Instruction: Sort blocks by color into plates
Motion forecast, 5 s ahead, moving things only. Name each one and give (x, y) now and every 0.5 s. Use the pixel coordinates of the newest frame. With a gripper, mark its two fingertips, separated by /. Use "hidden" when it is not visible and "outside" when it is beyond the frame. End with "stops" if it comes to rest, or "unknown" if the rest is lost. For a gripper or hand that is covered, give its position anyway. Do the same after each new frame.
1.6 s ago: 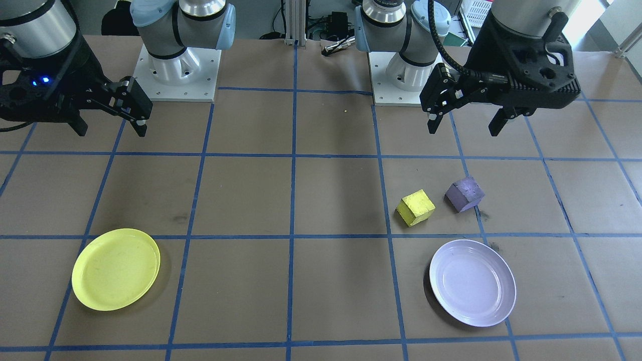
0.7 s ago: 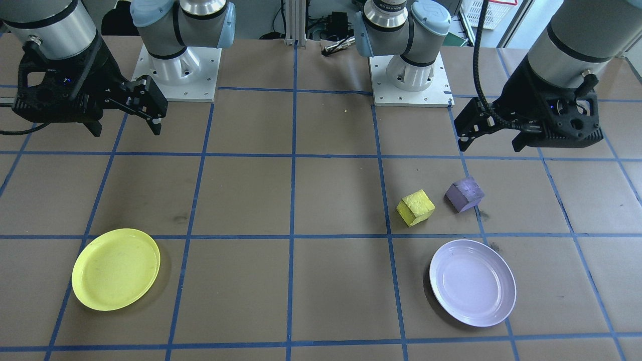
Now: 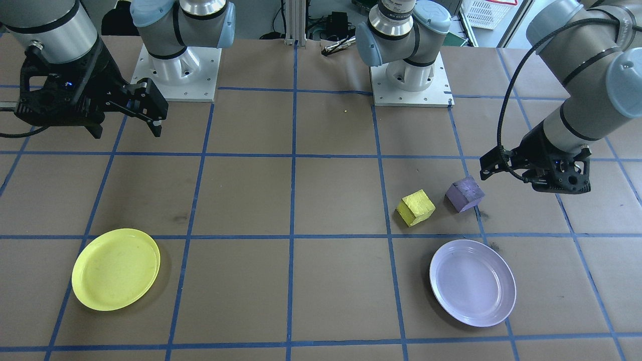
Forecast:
purple block: (464, 194) (464, 194) (464, 194) (464, 194) (464, 194) (464, 194) (465, 193) (466, 192) (478, 207) (491, 225) (490, 239)
right gripper: (483, 178)/(529, 182) (478, 184)/(516, 191) (472, 190)/(504, 200) (467, 196)/(494, 201) (463, 201)/(488, 196) (456, 193)/(481, 200) (456, 190)/(479, 200) (458, 188)/(478, 198) (470, 201)/(489, 213) (484, 218)/(502, 231) (483, 233)/(500, 246)

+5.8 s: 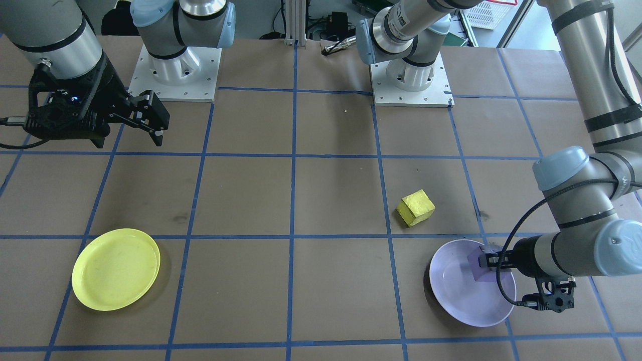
yellow block: (415, 208) (415, 208) (415, 208) (415, 208) (415, 208) (415, 208) (415, 208) (415, 208) (413, 208) (376, 202) (335, 191)
right gripper: (480, 259)/(497, 270) (475, 261)/(495, 274) (469, 264)/(493, 278) (451, 252)/(485, 264) (432, 239)/(476, 249) (413, 221)/(450, 220) (404, 212)/(436, 207) (402, 210)/(432, 208) (400, 208)/(428, 209) (362, 200)/(392, 203) (320, 187)/(351, 191)

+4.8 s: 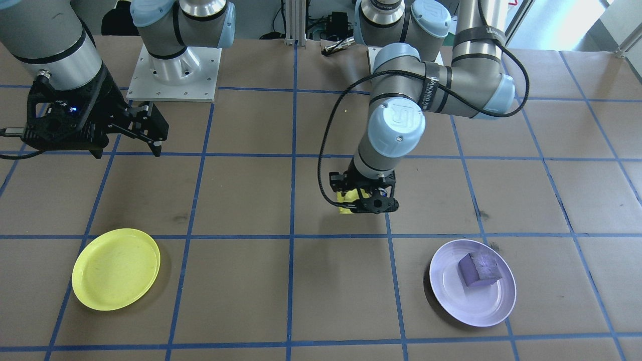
yellow block: (351, 198) (298, 174) (280, 178) (263, 182) (261, 186) (265, 191) stops
left gripper: (97, 157)/(157, 155) (97, 158)/(157, 156) (97, 159)/(157, 156) (96, 159)/(157, 156) (96, 159)/(157, 156) (96, 159)/(156, 156) (96, 159)/(156, 156) (100, 161)/(160, 157) (115, 165)/(172, 161) (129, 169)/(183, 165) (169, 174)/(215, 172)
right gripper: (336, 194)/(367, 199) (282, 173)/(314, 174) (265, 177)/(296, 178) (248, 181)/(279, 182) (246, 185)/(277, 186) (249, 189)/(280, 190) (246, 191)/(285, 191) (255, 188)/(302, 189) (300, 177)/(350, 178) (346, 167)/(399, 168) (399, 138)/(457, 136)

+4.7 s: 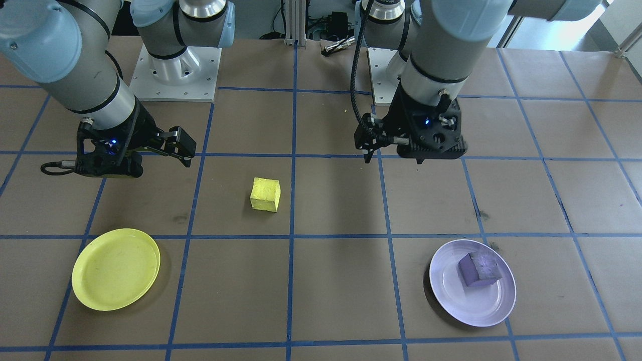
yellow block: (265, 195) (265, 195) (265, 195) (265, 195) (264, 195) (263, 195) (251, 200) (213, 216) (174, 231) (145, 244) (125, 254)
left gripper: (135, 170)/(189, 166) (196, 178)/(236, 177) (215, 186)/(255, 185) (234, 194)/(275, 193) (244, 198)/(282, 197) (246, 198)/(280, 196) (236, 202)/(267, 199) (196, 216)/(229, 213) (156, 230)/(191, 227) (127, 242)/(163, 239) (107, 253)/(142, 248)
right gripper: (366, 162)/(420, 163) (426, 118)/(487, 114) (437, 109)/(496, 106) (448, 101)/(506, 98) (458, 99)/(515, 97) (467, 104)/(524, 101) (474, 108)/(530, 104) (475, 107)/(532, 103) stops

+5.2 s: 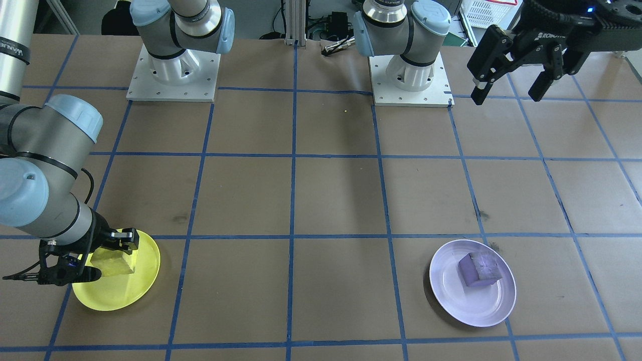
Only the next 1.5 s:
left gripper: (98, 258)/(133, 252) (81, 247)/(123, 242) (63, 236)/(112, 232) (46, 226)/(101, 222)

